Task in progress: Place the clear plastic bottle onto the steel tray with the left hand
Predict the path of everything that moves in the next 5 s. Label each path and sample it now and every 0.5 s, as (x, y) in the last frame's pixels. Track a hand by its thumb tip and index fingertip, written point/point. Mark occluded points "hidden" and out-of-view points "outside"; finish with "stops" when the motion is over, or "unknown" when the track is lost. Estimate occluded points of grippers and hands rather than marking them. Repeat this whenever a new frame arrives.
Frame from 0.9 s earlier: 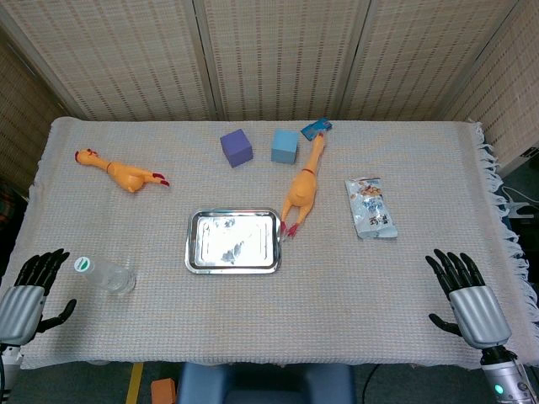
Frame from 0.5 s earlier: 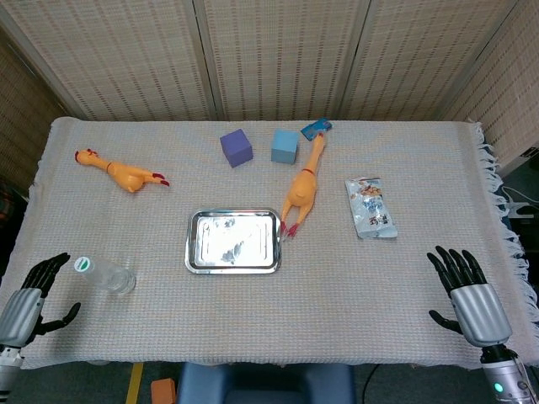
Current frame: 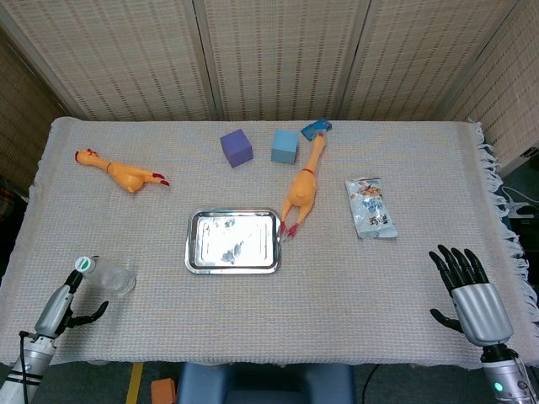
clear plastic bottle: (107, 275) (115, 271) (115, 272) (115, 269) (140, 252) (162, 247) (128, 232) (141, 237) (145, 236) (154, 238) (189, 241)
left robot hand: (107, 302)/(98, 257) (120, 291)/(113, 247) (121, 286)/(120, 253) (121, 282)/(118, 257) (147, 267)/(147, 239) (169, 262)/(170, 234) (135, 245)/(132, 218) (148, 251)/(147, 223) (154, 250)/(152, 222) (162, 254)/(161, 224) (196, 256)/(196, 227)

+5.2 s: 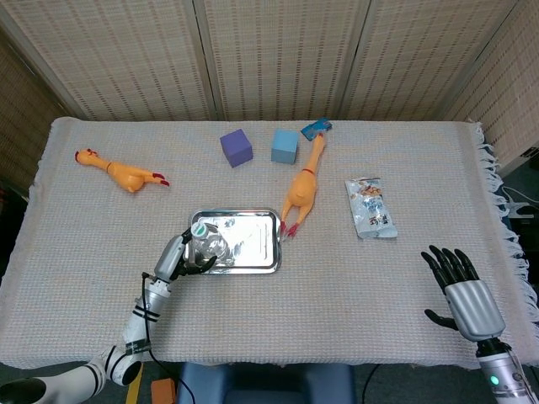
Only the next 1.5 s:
clear plastic bottle: (209, 242) (219, 239) stops
left robot hand: (216, 257)/(216, 227) (225, 253)/(219, 222) (224, 253)/(219, 211) (198, 258)/(195, 214)

